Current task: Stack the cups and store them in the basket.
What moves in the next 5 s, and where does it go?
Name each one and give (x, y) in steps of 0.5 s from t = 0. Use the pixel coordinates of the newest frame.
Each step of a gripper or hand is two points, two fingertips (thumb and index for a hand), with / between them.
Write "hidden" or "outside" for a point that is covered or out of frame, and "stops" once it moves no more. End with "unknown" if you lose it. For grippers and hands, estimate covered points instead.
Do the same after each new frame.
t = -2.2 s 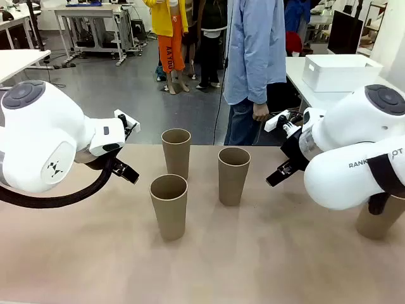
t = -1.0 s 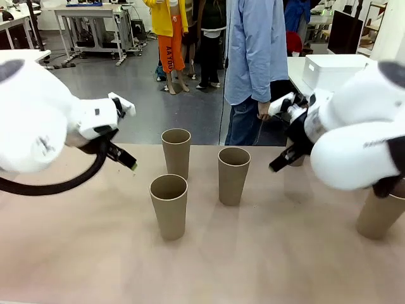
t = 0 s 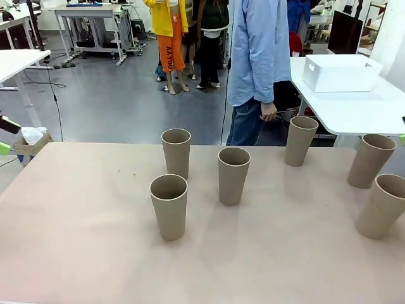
hand on the left: outside outside outside outside outside (230, 119)/(226, 121) (205, 125)/(200, 128) (180, 132)/(175, 136) (176, 134)/(172, 137) (175, 137)/(170, 140) (175, 139)/(170, 143)
hand on the right: (261, 118)/(267, 120) (260, 118)/(266, 121) (260, 118)/(265, 121) (260, 111)/(265, 114) (262, 103)/(266, 105) (261, 103)/(265, 105) (259, 116)/(262, 118) (256, 129)/(260, 130) (255, 138)/(259, 139) (256, 144)/(261, 144) (258, 145)/(262, 144)
robot's left gripper: (10, 151)/(20, 131) (15, 150)/(24, 129) (24, 151)/(33, 129) stops
robot's right gripper: (402, 123)/(399, 140) outside outside stops

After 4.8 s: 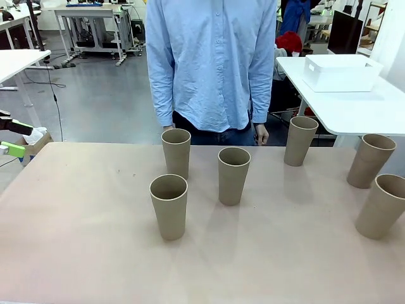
hand on the left: (175, 139)/(171, 143) (173, 139)/(169, 143) (179, 137)/(174, 141) (184, 135)/(179, 139) stops
robot's left gripper: (23, 152)/(31, 131) (23, 152)/(31, 131) (27, 154)/(36, 134) (64, 174)/(79, 155) (84, 176)/(96, 156) (86, 179)/(98, 159) (95, 197)/(108, 174) (126, 213)/(136, 189) (130, 213)/(139, 188) (130, 215)/(140, 191) (134, 221)/(144, 197)
robot's right gripper: outside outside outside outside outside outside outside (401, 148)/outside (396, 149)/outside (388, 151)/(400, 165) (379, 153)/(390, 167)

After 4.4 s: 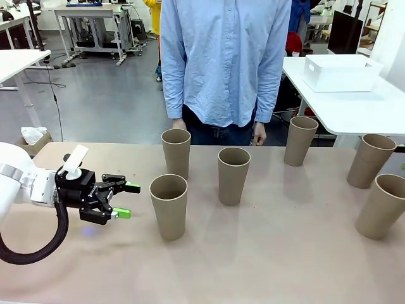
robot's left gripper: (130, 214)/(140, 190) (132, 220)/(142, 196) (138, 224)/(149, 199) (140, 226)/(151, 201) (148, 217)/(157, 193) (156, 217)/(165, 194) (163, 221)/(171, 197) (172, 228)/(181, 205) (178, 227)/(187, 203) (180, 227)/(189, 204) (180, 228)/(190, 205)
robot's right gripper: (392, 150)/(404, 165) (380, 153)/(391, 167) (375, 154)/(385, 168) (370, 154)/(380, 169) (369, 155)/(380, 169) (367, 155)/(378, 169) (366, 156)/(377, 171) (361, 157)/(373, 171) (357, 156)/(369, 170) stops

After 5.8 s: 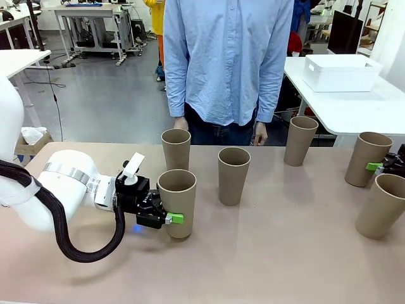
tall brown cup: (178, 203) (177, 203) (151, 174) (118, 146) (99, 138) (99, 142) (92, 149) (85, 156) (88, 153) (90, 151) (91, 151)
tall brown cup: (367, 158) (369, 156) (375, 135) (373, 120) (362, 122) (353, 127) (331, 136) (309, 145) (317, 151) (323, 155) (327, 156)
robot's left gripper: (184, 220)/(192, 200) (184, 223)/(191, 203) (166, 187)/(176, 169) (113, 155)/(130, 139) (106, 154)/(123, 137) (109, 153)/(125, 137) (99, 164)/(115, 144) (93, 175)/(108, 152) (95, 171)/(109, 150) (98, 169)/(112, 148) (98, 169)/(113, 149)
robot's right gripper: (357, 154)/(367, 166) (358, 153)/(368, 165) (375, 127)/(383, 140) (358, 113)/(362, 128) (354, 117)/(358, 132) (340, 119)/(346, 136) (314, 129)/(322, 147) (296, 139)/(304, 155) (300, 146)/(309, 165) (311, 147)/(321, 167) (311, 149)/(321, 169)

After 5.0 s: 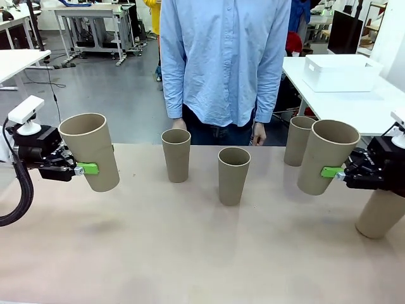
tall brown cup: (327, 156) (323, 151) (317, 152) (313, 153) stops
tall brown cup: (177, 155) (177, 155) (177, 155) (177, 155) (177, 155) (177, 155) (177, 155) (177, 155) (176, 154) (159, 139) (118, 103)
tall brown cup: (383, 206) (383, 206) (383, 206) (383, 206) (383, 206) (383, 206) (383, 206) (383, 206) (383, 202) (375, 179) (356, 135)
hand on the left: (185, 134)/(180, 138) (185, 134)/(180, 139) (184, 135)/(179, 139) (184, 135)/(179, 139) (184, 135)/(179, 139) (180, 132)/(173, 136) (174, 128)/(159, 139) (180, 138)/(155, 160) (192, 151)/(162, 168) (176, 132)/(144, 139) (137, 97)/(95, 92)
hand on the right: (254, 145)/(259, 146) (254, 145)/(259, 146) (254, 145)/(258, 146) (254, 145)/(258, 146) (255, 145)/(260, 146) (277, 136)/(288, 133) (324, 129)/(341, 130) (348, 162)/(374, 165) (356, 192)/(394, 193) (355, 174)/(398, 181) (331, 130)/(385, 127)
robot's right gripper: (311, 149)/(321, 169) (309, 143)/(319, 164) (299, 144)/(308, 165) stops

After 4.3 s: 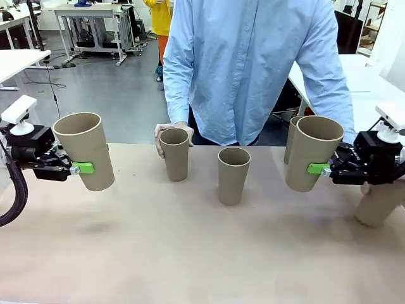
tall brown cup: (175, 153) (134, 117) (93, 81) (70, 84) (78, 128) stops
tall brown cup: (383, 196) (363, 152) (344, 109) (330, 98) (323, 127) (320, 134) stops
tall brown cup: (233, 175) (233, 175) (233, 175) (233, 175) (233, 175) (231, 174) (227, 171) (191, 88) (148, 47) (114, 68) (81, 89)
tall brown cup: (300, 141) (300, 141) (300, 141) (300, 141) (300, 141) (300, 140) (298, 137) (308, 74) (317, 49) (322, 75) (327, 102)
hand on the left: (192, 146)/(163, 158) (152, 111)/(115, 110) (113, 76)/(66, 63) (94, 76)/(38, 56) (102, 102)/(47, 90) (132, 99)/(89, 97) (208, 139)/(186, 143) (193, 70)/(174, 83) (148, 25)/(117, 40) (122, 45)/(77, 54) (96, 65)/(38, 67)
hand on the right: (364, 192)/(404, 203) (340, 148)/(391, 149) (316, 104)/(377, 95) (301, 89)/(369, 79) (301, 88)/(361, 97) (303, 74)/(351, 91) (293, 106)/(322, 112) (297, 51)/(331, 56) (302, 23)/(349, 31) (304, 50)/(356, 59) (306, 78)/(364, 87)

